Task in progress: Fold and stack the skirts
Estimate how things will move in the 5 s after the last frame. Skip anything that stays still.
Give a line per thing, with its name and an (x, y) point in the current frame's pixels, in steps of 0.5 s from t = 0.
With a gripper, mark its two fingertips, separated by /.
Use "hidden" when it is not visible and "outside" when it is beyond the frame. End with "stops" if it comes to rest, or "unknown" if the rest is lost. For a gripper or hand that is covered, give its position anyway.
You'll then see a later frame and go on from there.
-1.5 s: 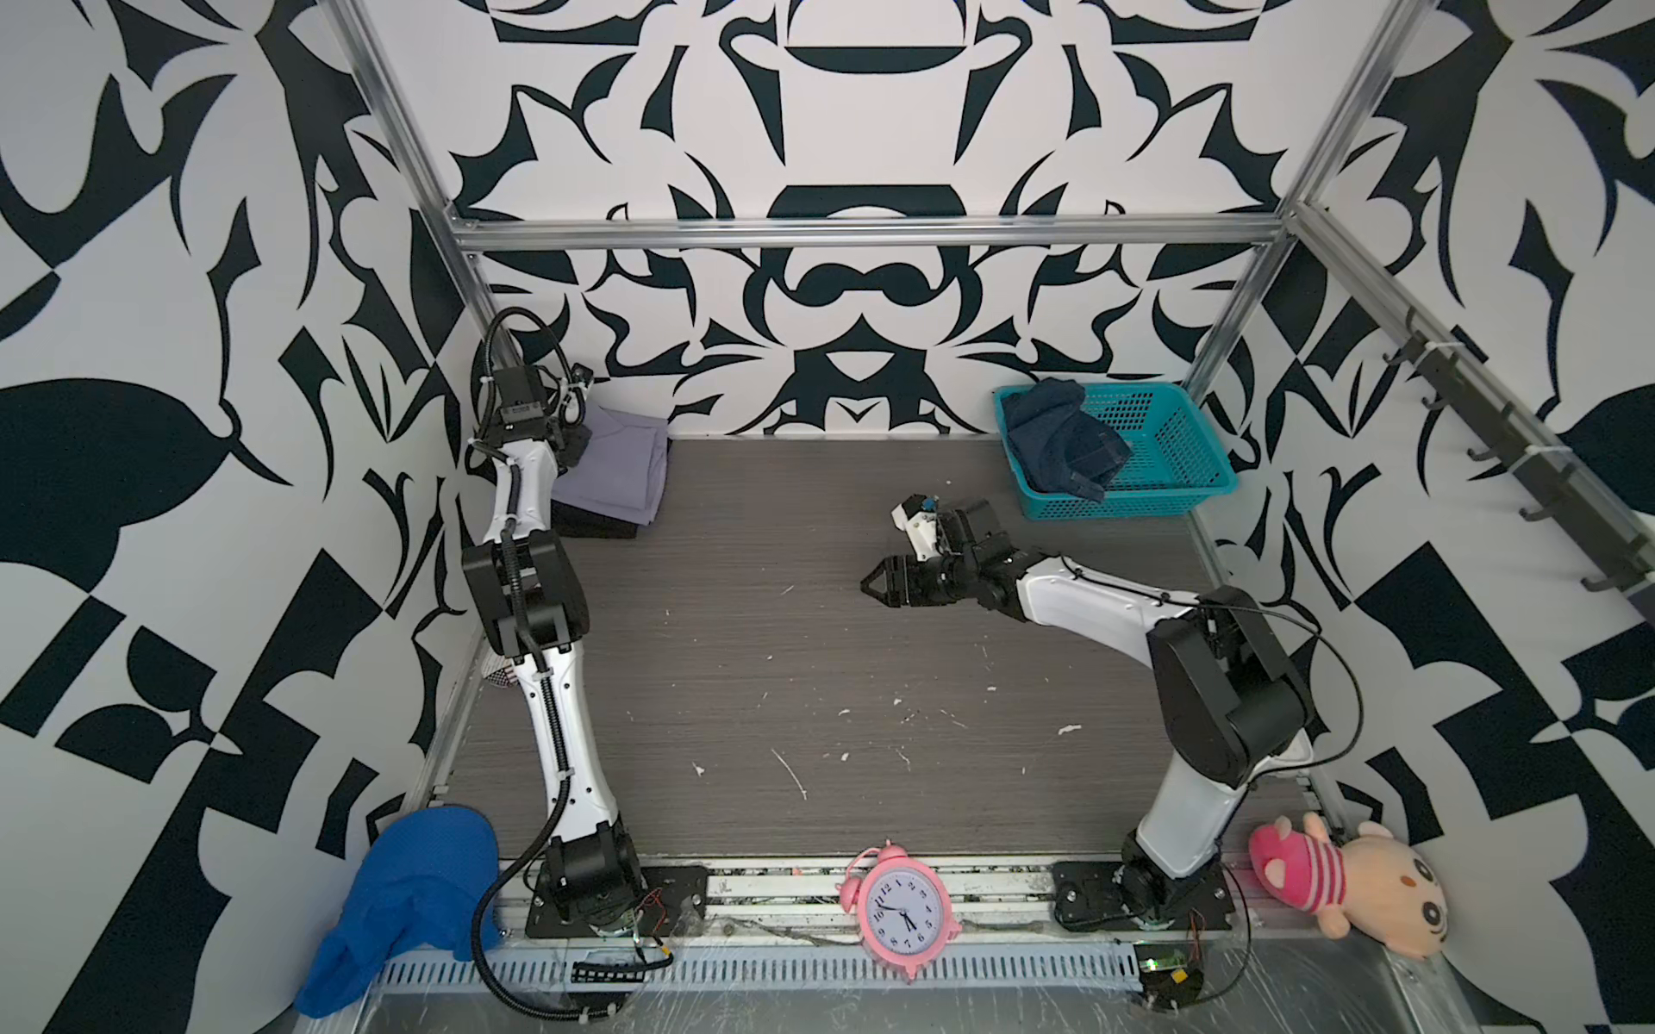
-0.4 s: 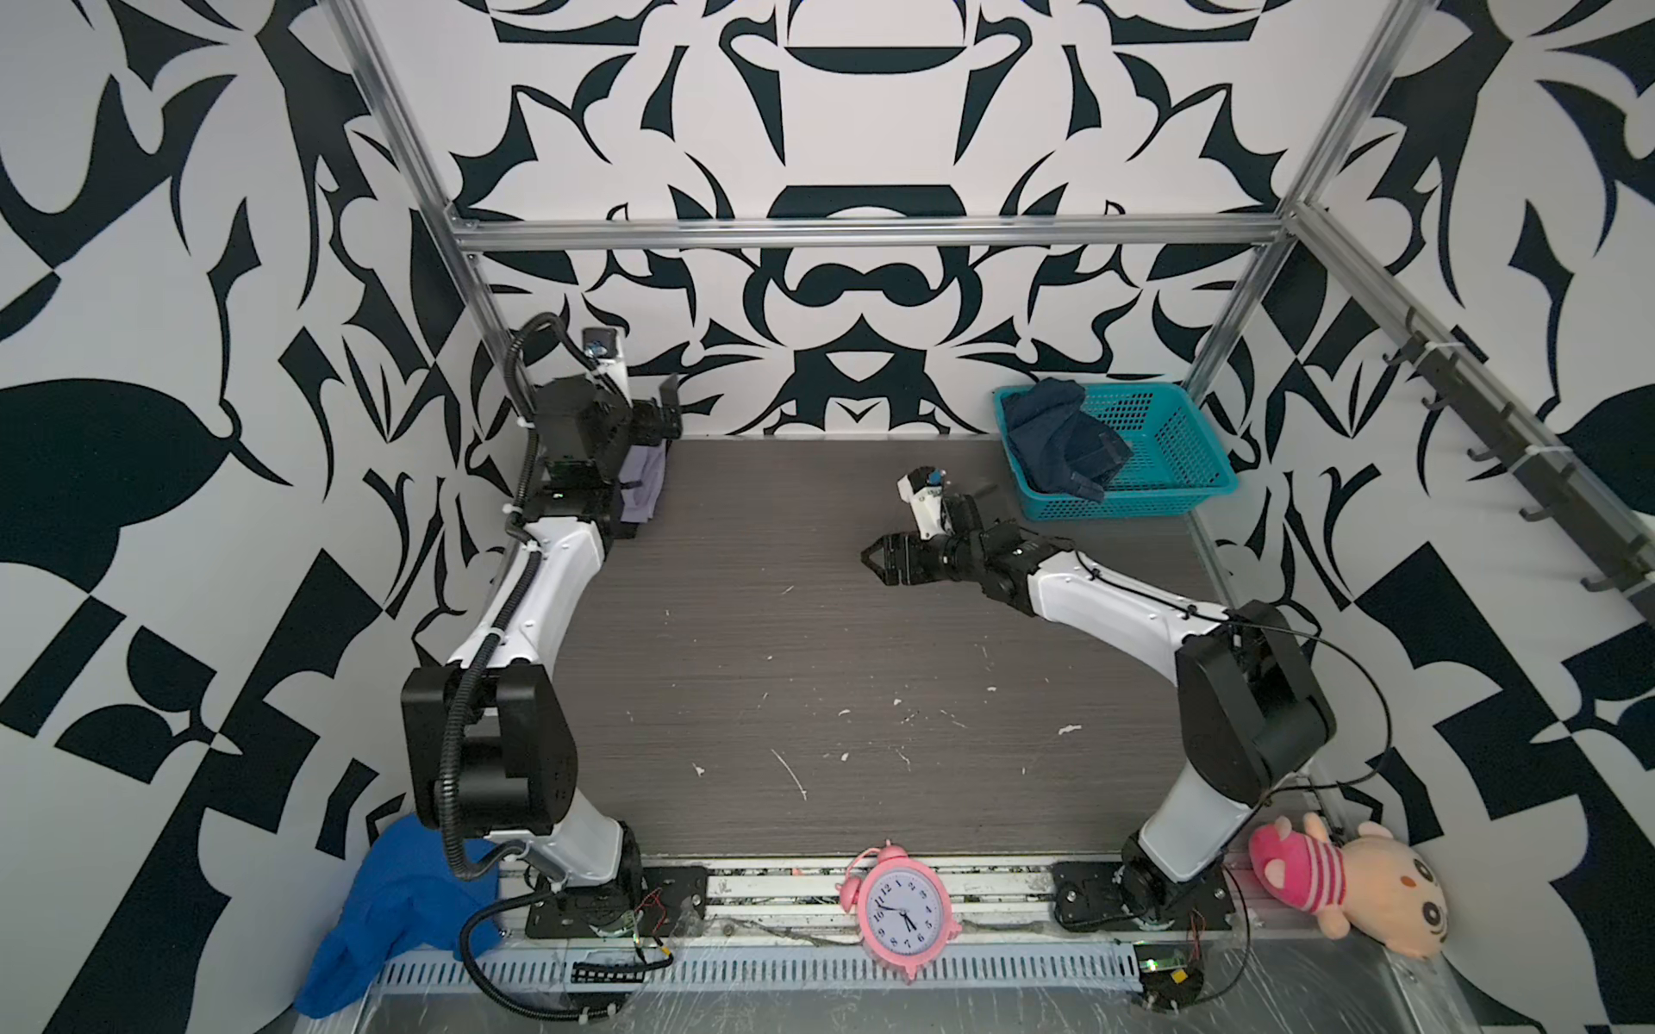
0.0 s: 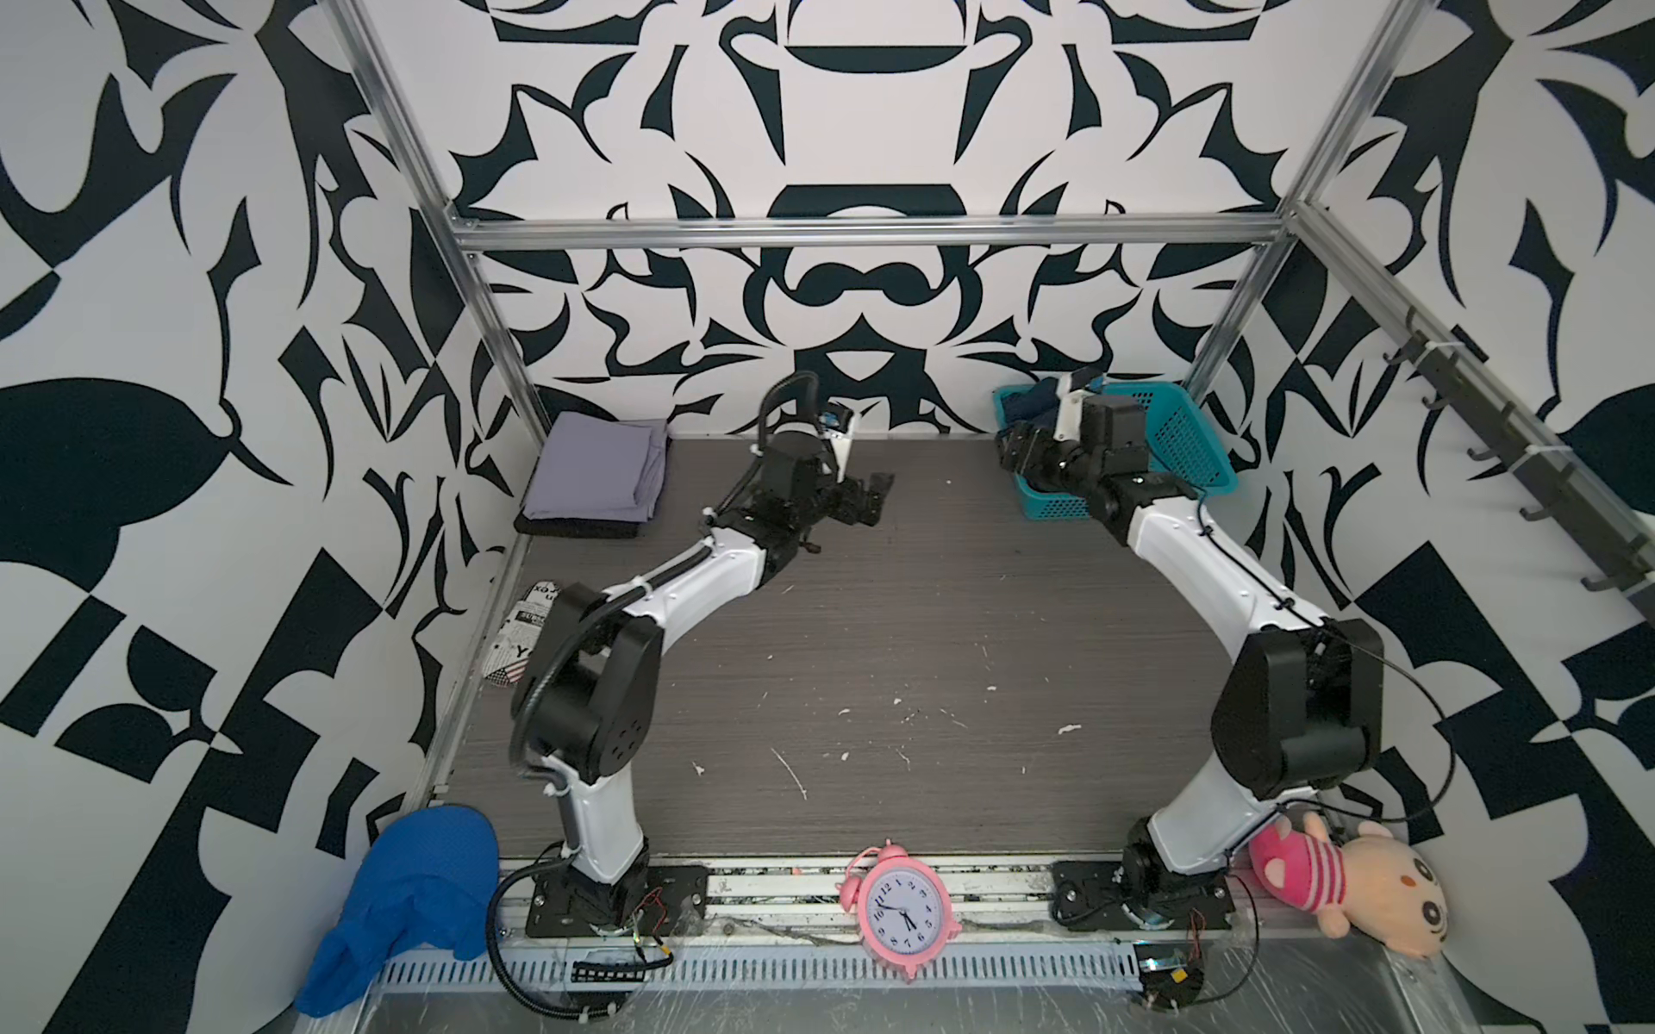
blue denim skirt: (1063, 439) (1063, 431) (1063, 423) (1051, 412) (994, 450) (898, 562) (897, 569) (881, 579) stops
robot's left gripper: (828, 453)/(885, 472) (888, 476)/(942, 500) (869, 492)/(923, 514) (832, 460)/(896, 483) (813, 502)/(875, 534) (834, 542)/(835, 543) (819, 533)/(820, 534) (792, 529)/(793, 529) (785, 527)/(786, 528) stops
robot's right gripper: (992, 439)/(1036, 450) (1017, 438)/(1070, 453) (1043, 437)/(1044, 437) (1089, 327)/(1091, 327) (1016, 340)/(1018, 339) (906, 508)/(907, 508) (933, 472)/(950, 475) (974, 468)/(1002, 478) (899, 603)/(922, 610) (891, 582)/(907, 590) (890, 575)/(911, 588)

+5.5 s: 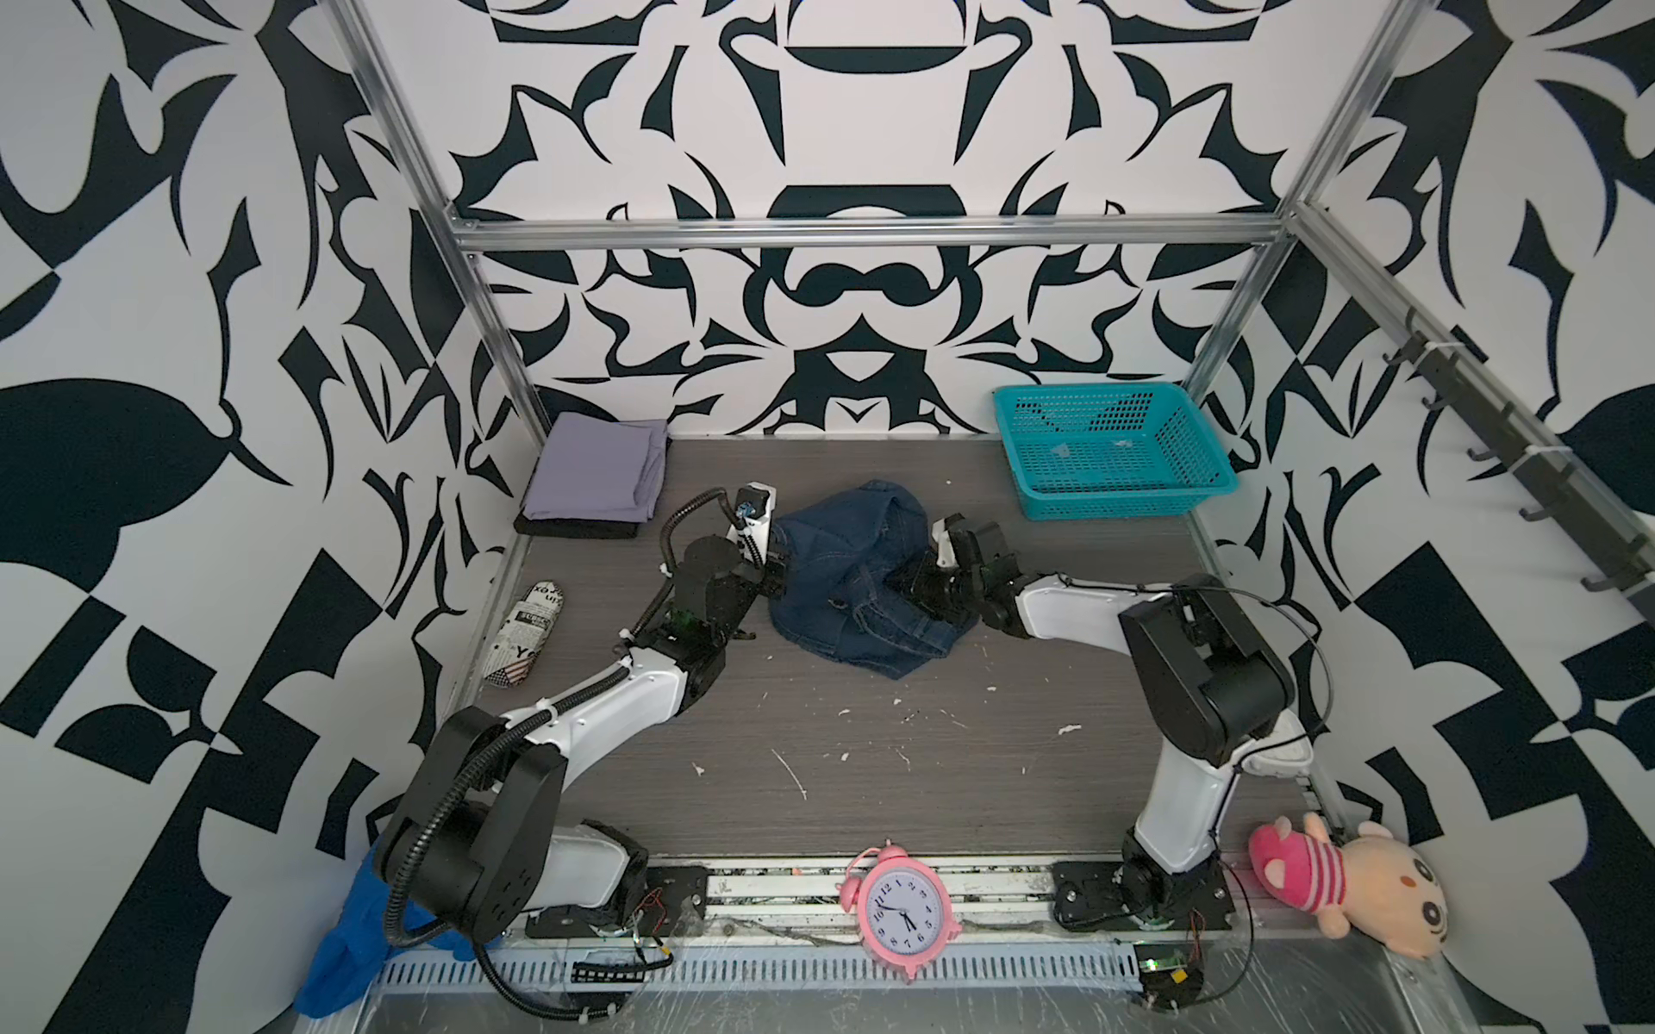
blue denim skirt: (866, 576) (856, 580) (846, 582) (838, 582) (837, 581) (834, 580) (832, 580) (829, 578) (828, 570) (833, 553) (843, 541)
robot's left gripper: (774, 520)/(775, 520) (758, 516)/(759, 516) (750, 517)/(751, 518) (751, 520)/(752, 520) (747, 518)/(749, 519) (746, 519)/(748, 519) (746, 519)/(747, 519) (746, 519)/(747, 519) (745, 518)/(746, 518) (733, 513)/(735, 513) (699, 477)/(700, 477)
robot's right gripper: (885, 581)/(900, 591) (900, 551)/(900, 551) (881, 573)/(901, 587) (864, 576)/(872, 583) (882, 555)/(883, 556) (870, 570)/(890, 586) (863, 569)/(867, 572) (858, 556)/(870, 566) (862, 552)/(862, 552) (903, 487)/(903, 487) (988, 458)/(988, 458)

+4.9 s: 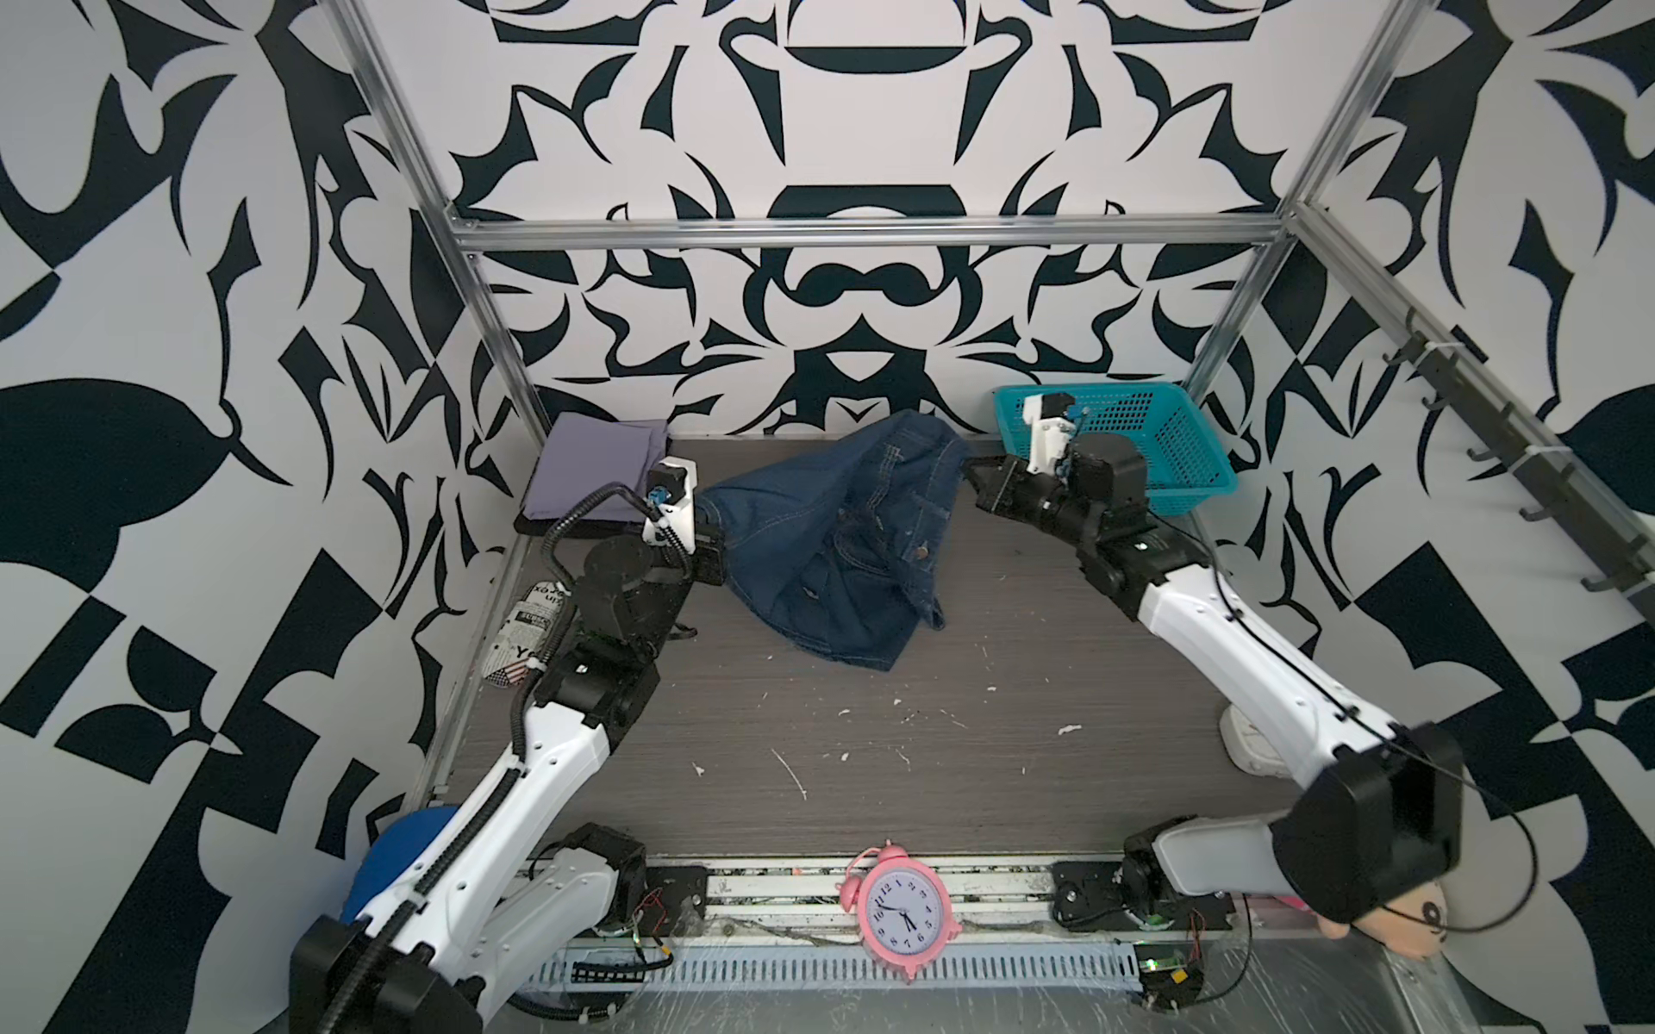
blue denim skirt: (840, 538) (851, 555) (861, 592) (818, 559) (809, 556) (809, 556) (809, 556) (809, 556) (817, 566) (846, 610) (851, 618)
robot's left gripper: (706, 491)/(707, 491) (665, 480)/(666, 480) (670, 427)/(672, 428) (662, 403)/(707, 402) (656, 487)/(708, 480) (694, 541)/(730, 531) (717, 543)/(717, 542) (696, 528)/(702, 526) (733, 565)/(734, 564) (739, 642)/(740, 642) (736, 478)/(779, 470)
robot's right gripper: (962, 465)/(962, 465) (1070, 472)/(1070, 472) (1074, 480)/(1074, 480) (949, 427)/(974, 434) (941, 465)/(965, 472) (927, 503)/(950, 509) (915, 525)/(938, 533) (917, 527)/(918, 527) (936, 541)/(936, 541) (975, 607)/(976, 607) (980, 626)/(983, 627)

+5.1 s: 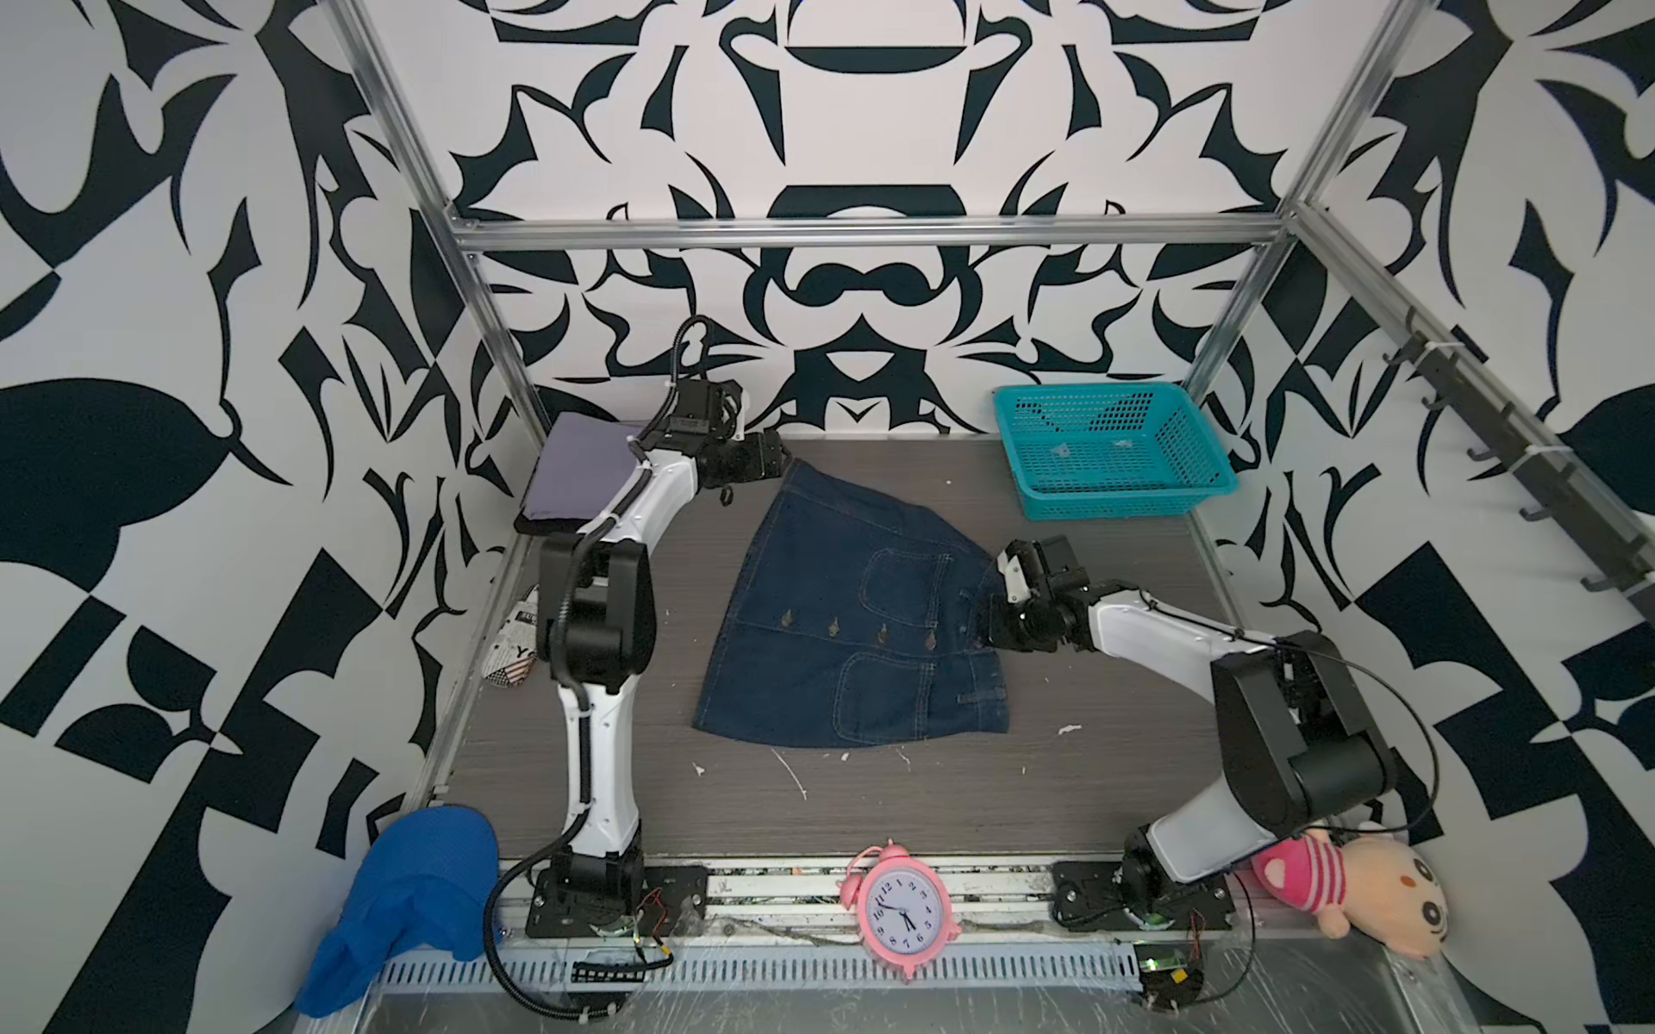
blue denim skirt: (851, 618) (851, 618) (851, 618) (847, 623) (832, 624) (827, 620) (827, 618) (830, 567) (836, 530) (845, 586) (828, 595)
robot's left gripper: (747, 465)/(789, 458) (772, 484)/(803, 481) (792, 474)/(817, 471) (800, 498)/(802, 497) (741, 474)/(744, 473) (736, 479)/(739, 478) (734, 477)/(737, 476) (688, 440)/(690, 438) (658, 413)/(662, 412) (648, 432)/(652, 431) (671, 421)/(701, 403)
robot's right gripper: (981, 630)/(986, 631) (974, 626)/(982, 628) (971, 621)/(978, 622) (972, 601)/(990, 604) (981, 538)/(1005, 547) (943, 557)/(966, 569) (944, 541)/(944, 541) (977, 471)/(977, 471) (1043, 478)/(1043, 478) (1088, 525)/(1088, 525) (966, 470)/(995, 480)

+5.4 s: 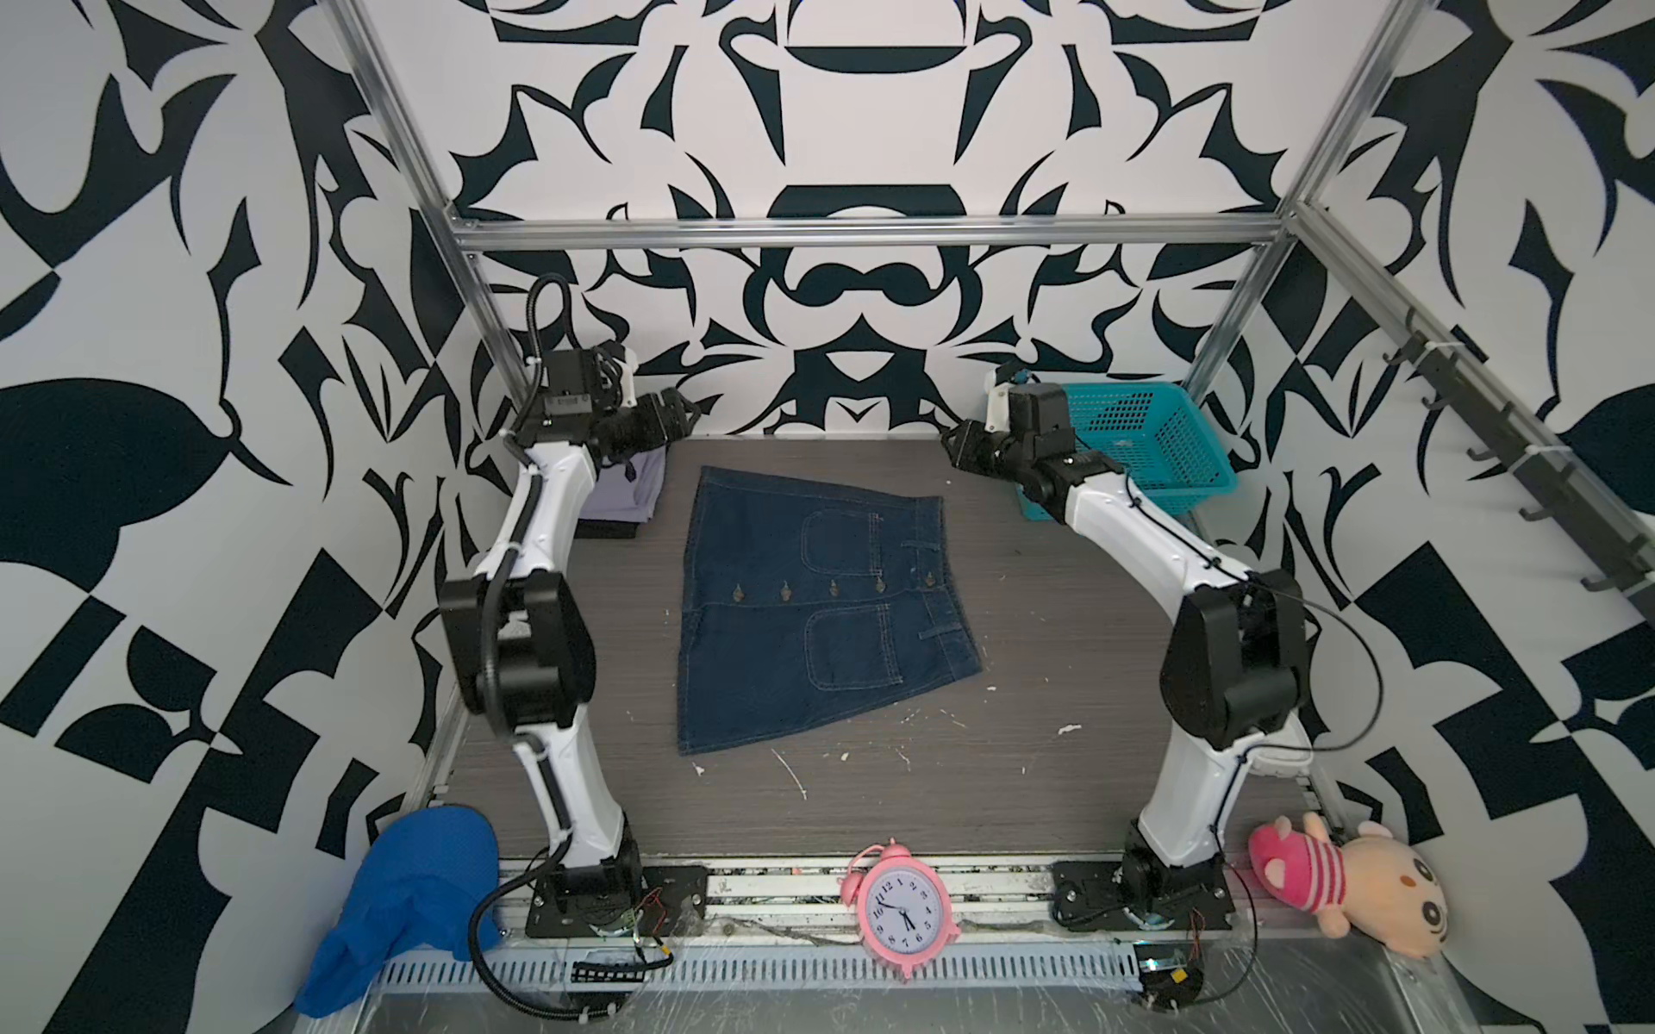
blue denim skirt: (815, 602) (826, 585) (837, 567) (846, 553) (846, 553) (846, 553) (846, 553) (846, 553) (836, 561) (846, 577) (852, 579)
robot's left gripper: (656, 428)/(700, 412) (730, 576)/(749, 571) (752, 542)/(765, 538) (743, 514)/(763, 507) (678, 606)/(731, 583) (690, 686)/(731, 653) (729, 678)/(757, 655) (749, 666)/(751, 665) (719, 656)/(722, 655) (708, 644)/(710, 643) (719, 556)/(722, 556)
robot's right gripper: (943, 438)/(956, 442) (920, 544)/(920, 544) (932, 523)/(932, 523) (951, 500)/(959, 502) (994, 588)/(1010, 596) (994, 608)/(1015, 624) (992, 608)/(1011, 625) (987, 605)/(999, 617) (991, 611)/(992, 612) (1016, 639)/(1017, 640) (1025, 592)/(1026, 593)

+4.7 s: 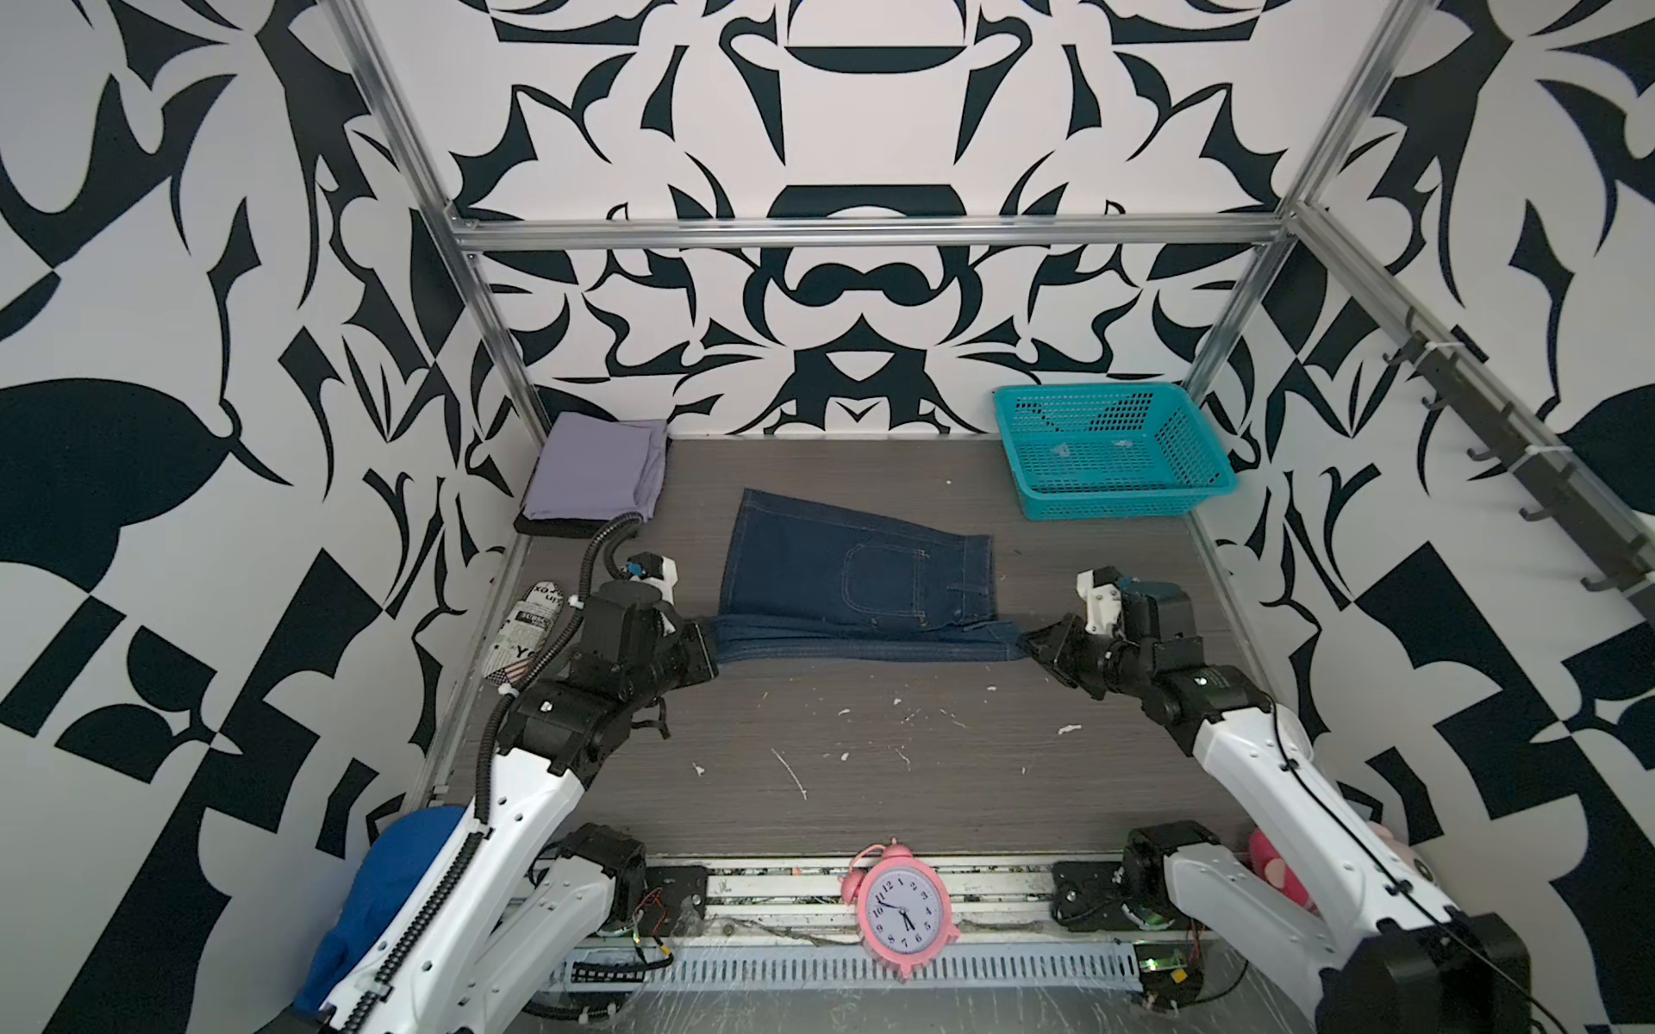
robot's left gripper: (708, 631)/(711, 631) (720, 538)/(723, 537) (727, 506)/(730, 506) (734, 498)/(737, 499) (688, 464)/(735, 468) (726, 508)/(757, 507) (732, 550)/(758, 545) (753, 506)/(778, 500) (750, 591)/(769, 584) (734, 621)/(754, 613) (767, 535)/(792, 532)
robot's right gripper: (1023, 640)/(1024, 641) (1019, 572)/(1020, 573) (1004, 546)/(1005, 547) (997, 548)/(999, 550) (1010, 486)/(1022, 499) (964, 554)/(964, 554) (968, 585)/(968, 585) (951, 555)/(951, 555) (940, 596)/(940, 596) (949, 619)/(949, 619) (975, 572)/(1006, 589)

